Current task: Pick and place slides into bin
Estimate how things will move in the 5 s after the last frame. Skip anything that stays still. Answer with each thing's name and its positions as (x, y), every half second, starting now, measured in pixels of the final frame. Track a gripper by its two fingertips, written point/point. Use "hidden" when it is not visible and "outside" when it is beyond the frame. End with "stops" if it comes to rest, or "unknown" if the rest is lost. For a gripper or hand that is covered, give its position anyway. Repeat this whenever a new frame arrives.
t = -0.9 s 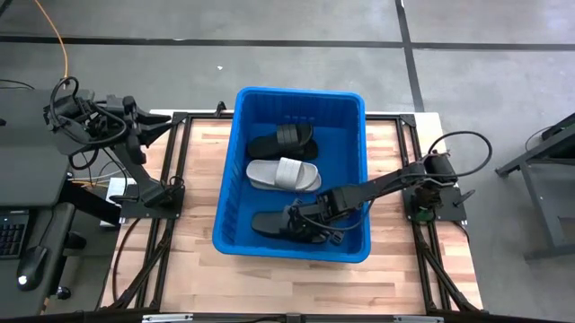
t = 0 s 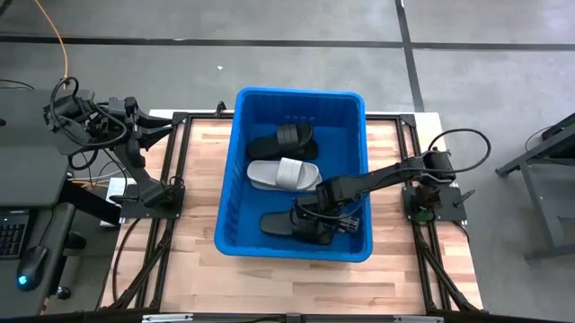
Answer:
robot's left gripper: (174, 123)/(175, 129) (174, 123)/(175, 130) (174, 124)/(175, 130) (175, 128)/(175, 134) (175, 135)/(175, 141) (189, 172)/(185, 179) (193, 176)/(189, 184) (193, 170)/(189, 177) (193, 178)/(189, 184) (189, 185)/(184, 190) (188, 179)/(183, 184)
robot's right gripper: (319, 227)/(334, 232) (318, 222)/(333, 227) (310, 220)/(326, 225) (306, 206)/(322, 211) (280, 155)/(294, 151) (260, 165)/(266, 149) (236, 210)/(229, 194) (322, 178)/(318, 164) (361, 183)/(355, 169) (363, 185)/(360, 173) (358, 193)/(355, 180)

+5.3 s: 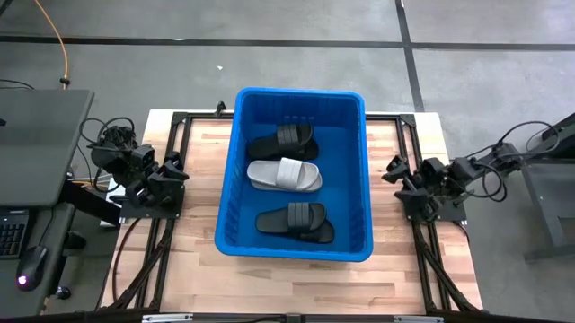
robot's left gripper: (188, 178)/(183, 183) (189, 180)/(184, 185) (197, 184)/(193, 190) (180, 210)/(171, 215) (170, 213)/(161, 218) (178, 220)/(169, 225) (178, 220)/(169, 225) (182, 225)/(174, 230) (188, 230)/(180, 236) (194, 236)/(188, 242) (198, 239)/(191, 245)
robot's right gripper: (390, 196)/(379, 180) (399, 202)/(387, 186) (405, 219)/(390, 204) (396, 214)/(383, 199) (387, 220)/(374, 207) (381, 223)/(369, 211) stops

